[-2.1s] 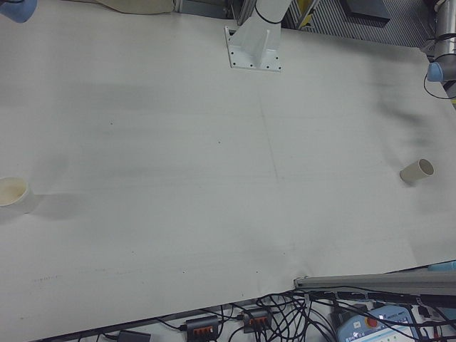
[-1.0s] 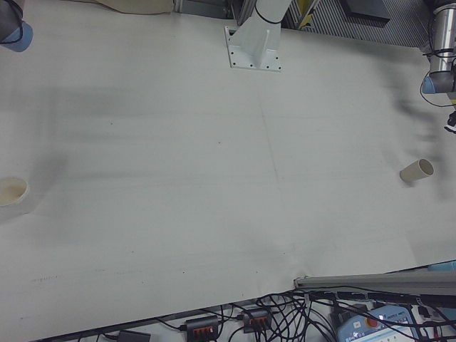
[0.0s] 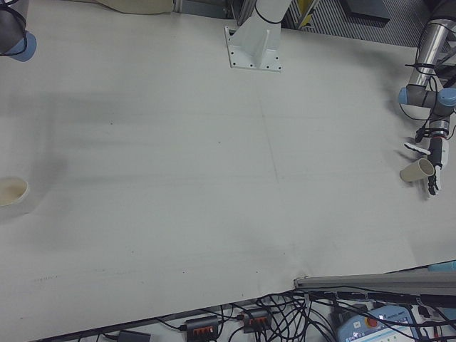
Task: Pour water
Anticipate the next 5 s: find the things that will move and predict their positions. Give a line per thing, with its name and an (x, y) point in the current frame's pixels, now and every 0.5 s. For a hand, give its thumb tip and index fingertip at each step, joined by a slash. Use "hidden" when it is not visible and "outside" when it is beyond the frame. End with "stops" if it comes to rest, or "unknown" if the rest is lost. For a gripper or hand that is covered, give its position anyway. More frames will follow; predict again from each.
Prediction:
beige cylindrical cup: (417, 170) (416, 170) (416, 170) (417, 169) (417, 166) (416, 163) (415, 159) (388, 149) (362, 139) (369, 142) (375, 145)
right robot hand: (405, 144)/(433, 194) (403, 147)/(431, 198) (401, 149)/(428, 201) (400, 150)/(417, 187) (399, 151)/(408, 175) (397, 155)/(405, 172) (396, 158)/(403, 169) (370, 148)/(376, 158) (345, 138)/(350, 148) (351, 141)/(358, 152) (358, 144)/(365, 156)

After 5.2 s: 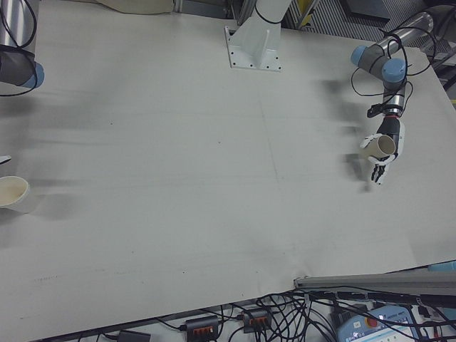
white paper cup stack: (15, 195) (16, 195) (16, 195) (16, 195) (15, 195) (14, 196) (14, 196) (11, 200) (8, 203) (5, 204) (3, 199)
beige cylindrical cup: (378, 147) (382, 147) (386, 148) (388, 148) (389, 148) (389, 148) (389, 148) (389, 148) (388, 148) (384, 147) (359, 146)
left robot hand: (11, 157)/(0, 217) (23, 160)/(0, 222) (35, 163)/(0, 227) (38, 166)/(0, 229) (36, 169)/(1, 228) (34, 173)/(3, 225) (31, 178)/(6, 222) (21, 185)/(2, 220) (11, 188)/(0, 219) (4, 187)/(0, 219) outside
right robot hand: (361, 146)/(368, 157) (364, 147)/(372, 158) (367, 148)/(376, 159) (370, 148)/(378, 160) (370, 148)/(379, 160) (370, 148)/(379, 160) (370, 148)/(379, 160) (370, 148)/(379, 160) (370, 148)/(378, 159) (366, 147)/(374, 158) (342, 145)/(348, 157)

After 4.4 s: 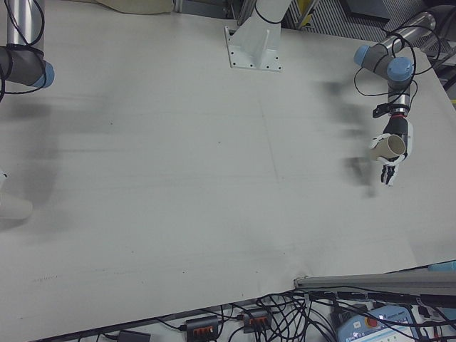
white paper cup stack: (6, 205) (3, 200) (15, 188) (37, 173) (60, 158) (134, 159) (189, 158) (218, 156) (237, 155) hidden hidden
beige cylindrical cup: (388, 148) (363, 146) (339, 145) (317, 144) (295, 144) (272, 136) (261, 136) (268, 148) (275, 159) (282, 164) (288, 170)
left robot hand: (4, 187)/(0, 219) outside outside outside (65, 135)/(75, 167) (138, 138)/(150, 178) (193, 139)/(206, 182) (220, 139)/(235, 177) (241, 137)/(255, 172) (247, 133)/(257, 169) (254, 128)/(258, 166)
right robot hand: (370, 148)/(378, 158) (346, 145)/(352, 157) (323, 144)/(327, 156) (301, 143)/(304, 156) (279, 141)/(281, 155) (259, 134)/(260, 150) (250, 134)/(250, 153) (258, 145)/(257, 165) (266, 155)/(264, 175) (272, 161)/(271, 180) (278, 167)/(277, 184)

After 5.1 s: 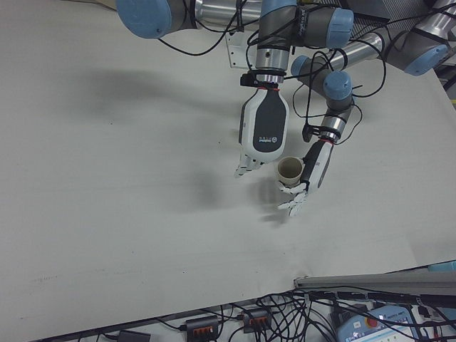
white paper cup stack: hidden hidden (95, 95) hidden hidden hidden hidden hidden (30, 212) stops
beige cylindrical cup: (290, 171) (304, 160) (319, 149) (349, 144) (371, 146) (377, 152) (385, 160) (395, 166) (406, 170) (418, 175) (425, 177)
left robot hand: (255, 127)/(258, 165) (193, 99)/(197, 136) (131, 72)/(136, 107) outside outside outside outside outside (38, 176)/(0, 239) (25, 167)/(0, 227) (14, 158)/(0, 217)
right robot hand: (279, 168)/(279, 185) (290, 157)/(291, 173) (301, 145)/(302, 160) (330, 139)/(334, 154) (352, 141)/(358, 155) (360, 147)/(365, 161) (368, 155)/(374, 168) (378, 162)/(385, 174) (389, 167)/(397, 178) (401, 172)/(410, 183) (408, 175)/(418, 186)

